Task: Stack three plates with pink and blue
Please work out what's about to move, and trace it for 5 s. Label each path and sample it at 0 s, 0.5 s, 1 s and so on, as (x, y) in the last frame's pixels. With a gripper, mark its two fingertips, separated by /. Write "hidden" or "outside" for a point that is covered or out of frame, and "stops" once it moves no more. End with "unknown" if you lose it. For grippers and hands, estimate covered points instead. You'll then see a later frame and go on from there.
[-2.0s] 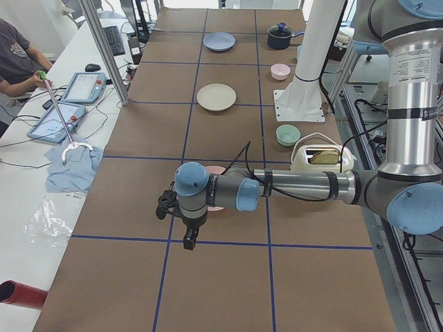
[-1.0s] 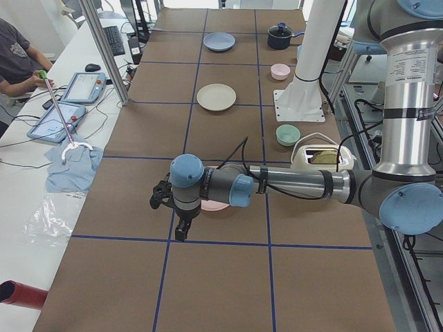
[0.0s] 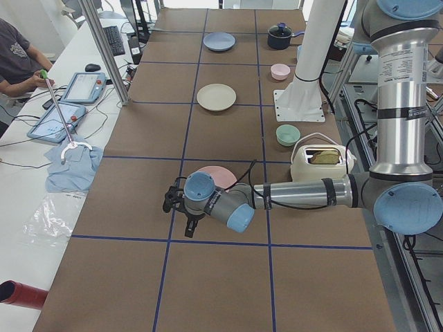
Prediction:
pink plate: (213, 188) (213, 188) (213, 188) (213, 188) (214, 187) (207, 169) (203, 147) (204, 118) (205, 95) stops
robot's left gripper: (190, 231)/(197, 209) (210, 221)/(213, 200) (213, 217)/(215, 201) (211, 215)/(212, 206) (212, 210)/(212, 209) (212, 198)/(212, 198) (196, 168)/(196, 168) (199, 130)/(198, 129) (207, 111)/(207, 110) stops
robot's right gripper: (221, 10)/(222, 5) (221, 10)/(221, 6) (220, 10)/(221, 6) (219, 10)/(220, 6) (219, 10)/(219, 6) (218, 10)/(219, 6) (217, 16)/(218, 12) (217, 28)/(217, 23) (219, 33)/(219, 28) (221, 36)/(221, 31) (222, 37)/(222, 34)

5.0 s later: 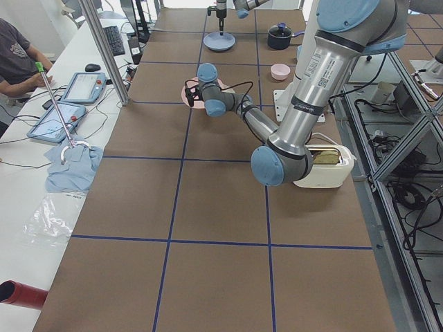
pink plate: (204, 93) (207, 92) (210, 92) (213, 93) (215, 94) stops
blue plate: (219, 41) (218, 40) (217, 39) (214, 36) (211, 35) (208, 34) (203, 46) (202, 61) (208, 75) (213, 89) (215, 92)
robot's left gripper: (208, 108)/(208, 108) (210, 108)/(210, 107) (215, 104)/(215, 104) (218, 106)/(218, 106) (222, 109)/(221, 105) (223, 111)/(220, 97) (213, 113)/(212, 97) (201, 122)/(201, 106) (190, 129)/(190, 113) (187, 130)/(189, 114) (186, 132)/(188, 116)
robot's right gripper: (222, 36)/(222, 35) (221, 35)/(221, 35) (217, 30)/(217, 30) (215, 29)/(215, 29) (215, 29)/(215, 29) (211, 28)/(211, 28) (205, 36)/(206, 36) (205, 56)/(205, 56) (212, 73)/(212, 73) (217, 79)/(217, 79) (220, 80)/(220, 80)

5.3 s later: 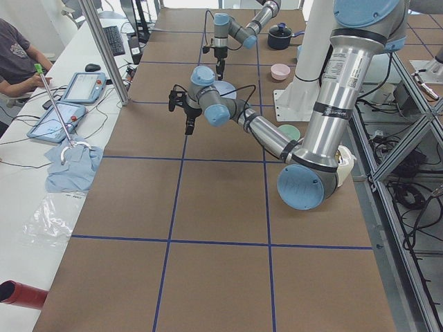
robot's left gripper: (187, 134)/(189, 118) (184, 142)/(188, 126) (170, 170)/(179, 154) (157, 206)/(171, 189) (171, 248)/(186, 226) (182, 259)/(194, 235) (188, 245)/(193, 220) (191, 236)/(195, 211) stops
robot's right gripper: (220, 81)/(221, 79) (212, 66)/(216, 63) (211, 41)/(212, 35) (212, 18)/(211, 12) (217, 8)/(214, 3) (220, 8)/(218, 3) (221, 6)/(219, 2) (221, 4)/outside (222, 3)/outside (225, 4)/outside (226, 4)/outside

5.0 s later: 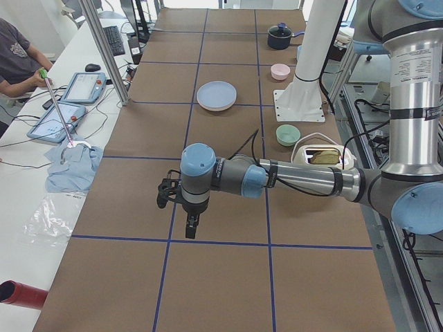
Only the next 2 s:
robot's left gripper: (191, 235)/(196, 211) (191, 235)/(196, 211) (191, 235)/(196, 211) (192, 236)/(196, 212) (193, 244)/(197, 219)

